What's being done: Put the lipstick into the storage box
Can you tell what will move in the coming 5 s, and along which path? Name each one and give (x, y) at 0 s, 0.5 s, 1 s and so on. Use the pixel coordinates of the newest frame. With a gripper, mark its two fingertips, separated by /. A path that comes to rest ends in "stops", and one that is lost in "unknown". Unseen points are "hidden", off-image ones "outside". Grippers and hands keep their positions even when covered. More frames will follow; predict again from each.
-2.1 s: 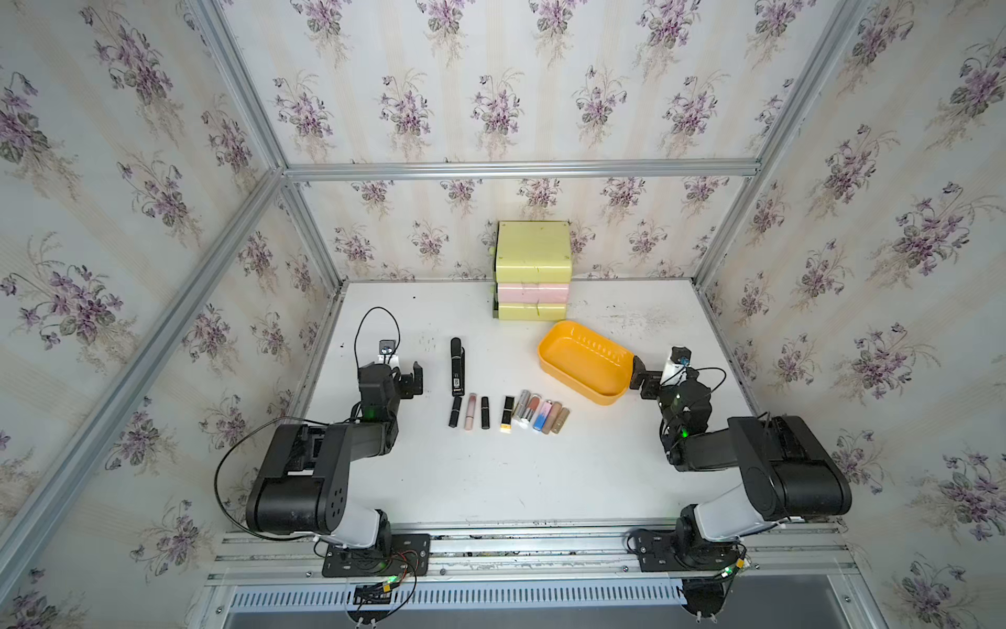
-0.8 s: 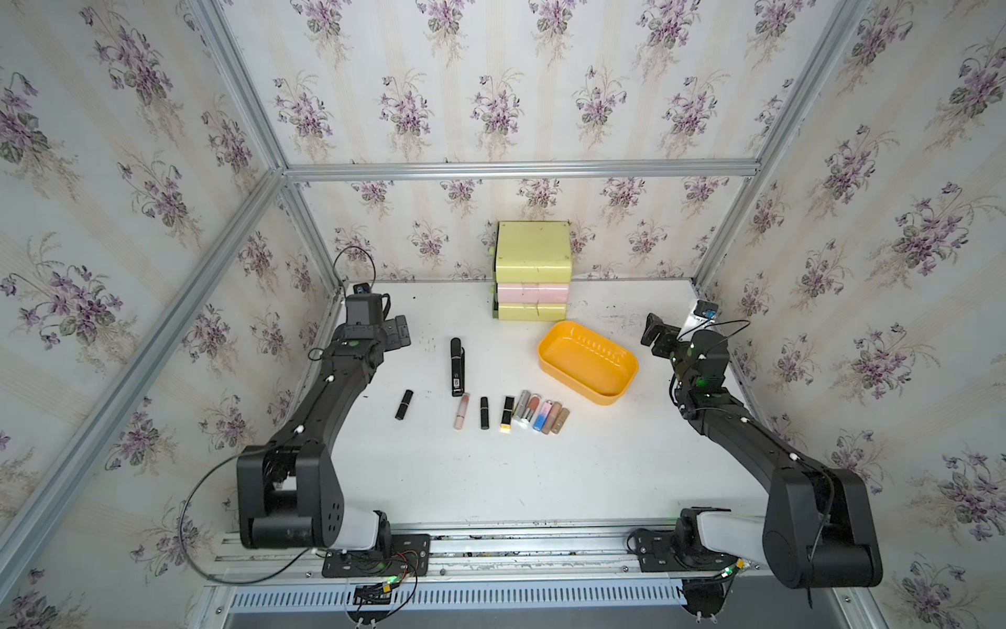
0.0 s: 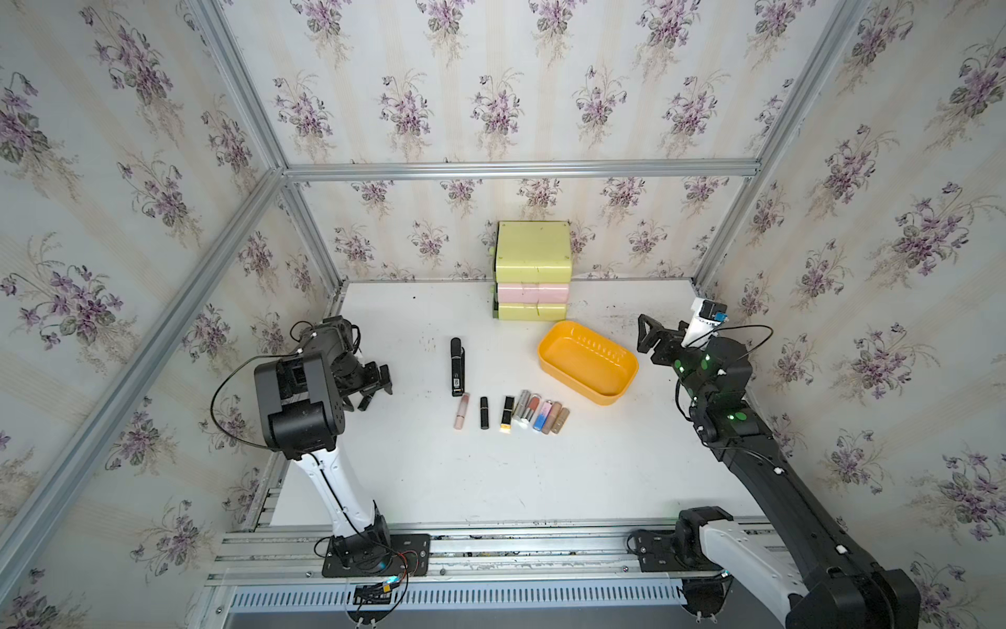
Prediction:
orange storage box: (588, 362) (588, 362) (588, 362) (588, 362) (588, 362) (588, 362) (586, 362) (580, 363) (574, 363) (552, 363) (544, 363)
black lipstick: (366, 398) (365, 396) (366, 396) (374, 395) (396, 380) (419, 364) (438, 357) (453, 362) (468, 366) (483, 361) (493, 358)
robot's left gripper: (356, 408)/(391, 393) (356, 409)/(388, 395) (362, 407)/(386, 400) (374, 401)/(390, 398) (378, 401)/(383, 400) (401, 367)/(405, 365) (453, 362)/(457, 360) (469, 365)/(474, 364) (470, 368)/(475, 368) (480, 369)/(485, 369) (512, 350)/(517, 351)
robot's right gripper: (642, 316)/(680, 323) (649, 313)/(688, 319) (647, 313)/(684, 320) (645, 315)/(681, 322) (643, 313)/(678, 321) (636, 323)/(671, 340) (623, 363)/(645, 377) (621, 378)/(632, 385) (612, 375)/(615, 377) (582, 366)/(590, 369) (582, 345)/(604, 352)

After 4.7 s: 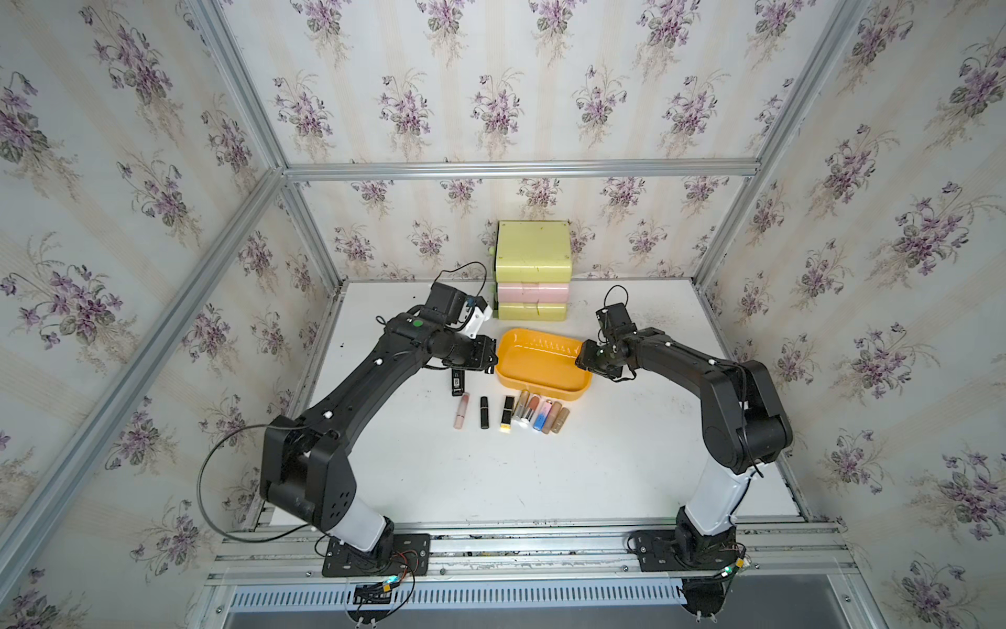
robot's left gripper: (493, 360)/(497, 361) (513, 352)/(518, 354) (510, 358)/(515, 360) (507, 356)/(512, 358) (498, 358)/(509, 362) (500, 339)/(521, 345) (457, 380)/(491, 386) (436, 421)/(472, 428) (443, 408)/(475, 414) (449, 414)/(472, 418) (454, 413)/(465, 415)
robot's right gripper: (577, 362)/(594, 368) (588, 340)/(611, 348) (590, 344)/(614, 350) (592, 348)/(616, 354) (595, 348)/(618, 353) (591, 350)/(613, 355) (567, 387)/(588, 385) (574, 394)/(596, 395) (569, 375)/(591, 377) (561, 378)/(583, 380) (561, 376)/(583, 377)

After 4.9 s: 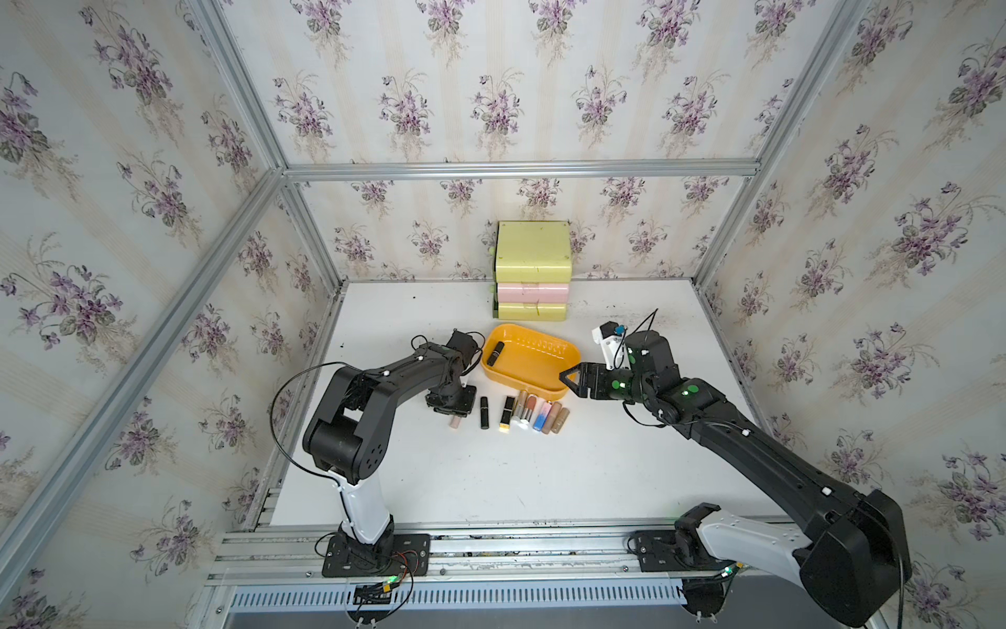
pale pink lipstick: (459, 410) (464, 408) (476, 397) (501, 374) (516, 364) (517, 363) (518, 363) (526, 357) (526, 347) (518, 346) (512, 349)
robot's left gripper: (452, 413)/(466, 415) (462, 415)/(467, 415) (472, 401)/(478, 401) (509, 371)/(513, 371) (517, 367)/(521, 368) (518, 367)/(522, 367) (520, 366)/(524, 366) (506, 351)/(530, 354) (461, 348)/(497, 355) (450, 383)/(487, 388) (453, 387)/(489, 392)
robot's right gripper: (561, 376)/(583, 377) (562, 376)/(584, 377) (560, 377)/(582, 378) (538, 356)/(550, 358) (518, 352)/(525, 353) (511, 353)/(516, 354) (512, 347)/(516, 348) (515, 341)/(519, 342) (524, 329)/(528, 332) (514, 335)/(518, 338) (508, 341)/(514, 345)

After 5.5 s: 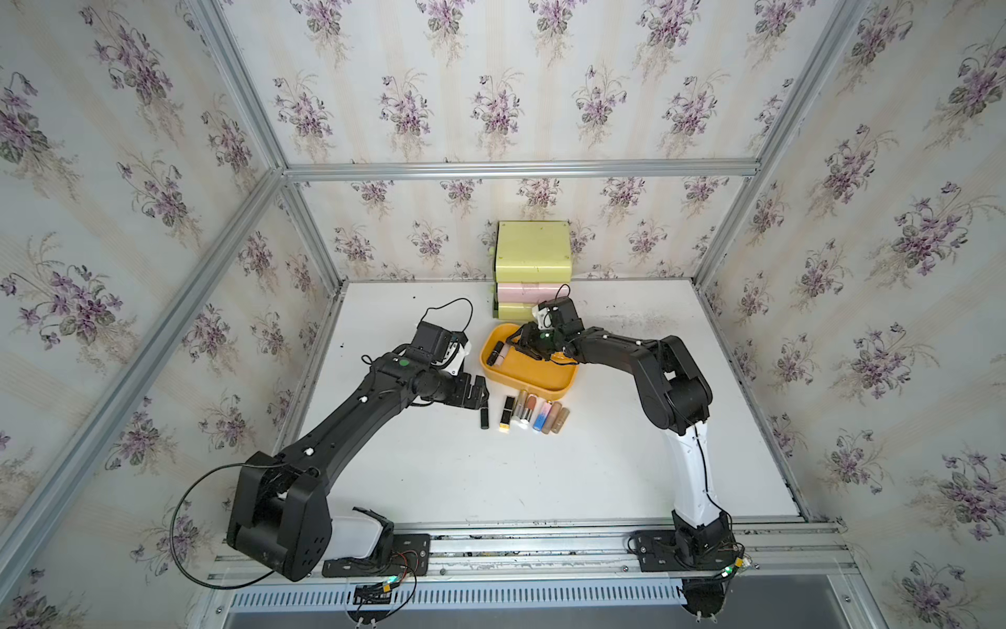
black lipstick: (484, 412) (484, 412) (484, 412) (484, 412) (482, 412) (480, 412) (476, 415) (483, 399) (503, 358) (514, 352) (523, 352)
robot's left gripper: (452, 391)/(488, 396) (452, 397)/(488, 402) (457, 414)/(494, 418) (465, 411)/(496, 416) (468, 413)/(491, 417) (472, 413)/(487, 416) (475, 415)/(482, 416) (480, 410)/(486, 411) (504, 356)/(510, 357) (522, 346)/(528, 348) (525, 352)/(530, 354)
robot's right gripper: (507, 340)/(515, 347) (513, 324)/(523, 329) (546, 344)/(559, 345) (552, 361)/(565, 361) (554, 361)/(565, 362) (554, 362)/(566, 362) (554, 362)/(566, 362) (557, 359)/(569, 360) (570, 355)/(582, 356) (585, 359)/(601, 360) (581, 358)/(596, 359)

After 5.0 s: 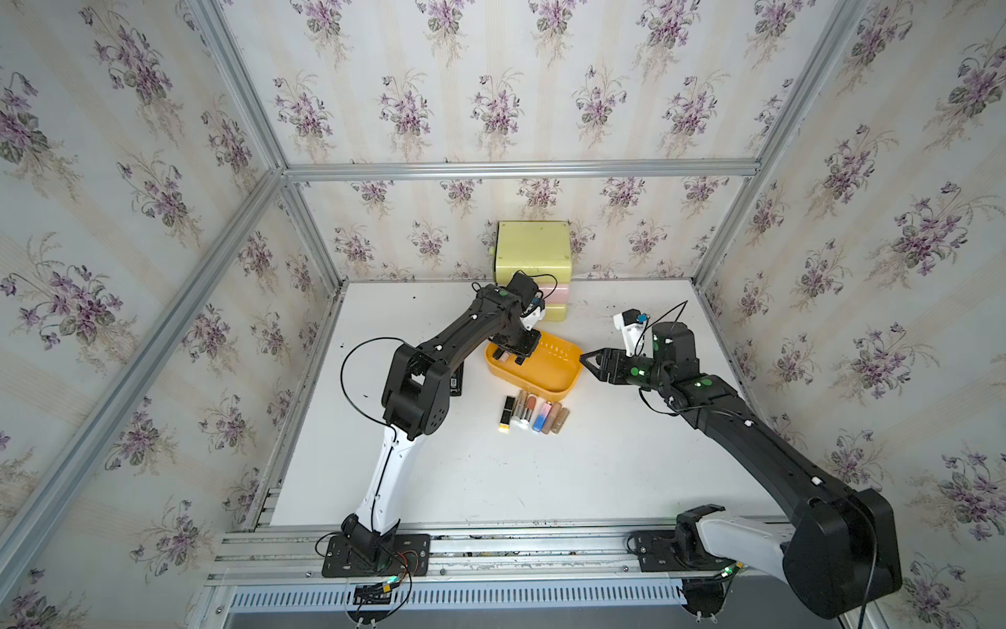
robot's left gripper: (525, 352)/(530, 354) (523, 353)/(528, 356) (515, 353)/(524, 357) (512, 336)/(528, 343) (492, 355)/(514, 363) (484, 414)/(508, 424) (488, 417)/(514, 429) (489, 419)/(514, 430) (492, 417)/(510, 426) (490, 420)/(504, 426) (492, 415)/(502, 420)
robot's right gripper: (581, 358)/(596, 359) (576, 364)/(590, 365) (576, 364)/(590, 365) (576, 363)/(590, 364) (569, 369)/(582, 370) (566, 390)/(580, 391) stops

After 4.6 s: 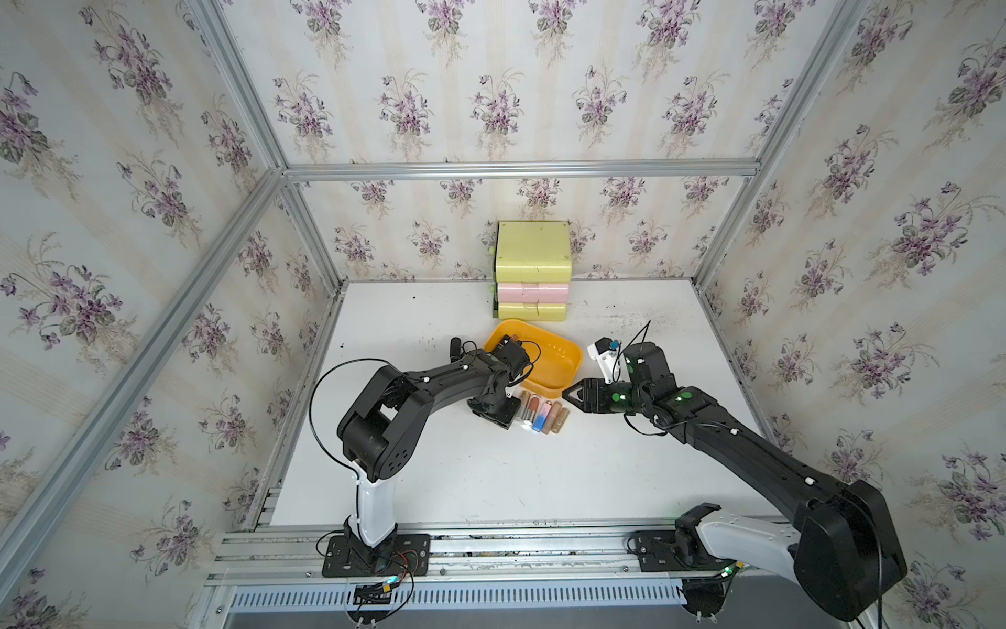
black and gold lipstick: hidden (501, 406) (502, 386) (512, 365) (527, 348) (528, 345) (532, 339) (537, 323) (537, 327) (535, 342) (532, 348)
silver lipstick: (520, 406) (517, 407) (514, 405) (511, 404) (504, 401) (493, 398) (480, 393) (471, 390) stops
coral lipstick with silver cap: (530, 410) (527, 410) (523, 409) (520, 409) (518, 409) (516, 408) (509, 406) (497, 401) (483, 395) (475, 391) (474, 390)
robot's left gripper: (490, 417)/(508, 426) (492, 415)/(500, 419) (489, 415)/(497, 418) (515, 375)/(521, 376) (527, 362)/(530, 363) (530, 362)/(532, 364) (529, 363)/(533, 366) (480, 350)/(499, 355) (432, 381)/(468, 382) (418, 401)/(458, 402) (420, 407)/(459, 409)
robot's right gripper: (563, 394)/(578, 394) (563, 394)/(578, 395) (558, 390)/(572, 390) (546, 370)/(548, 365) (543, 361)/(538, 352) (528, 352)/(523, 343) (518, 346)/(516, 344) (524, 318)/(525, 317) (532, 325)/(538, 327) (530, 341)/(536, 344) (528, 349)/(534, 352)

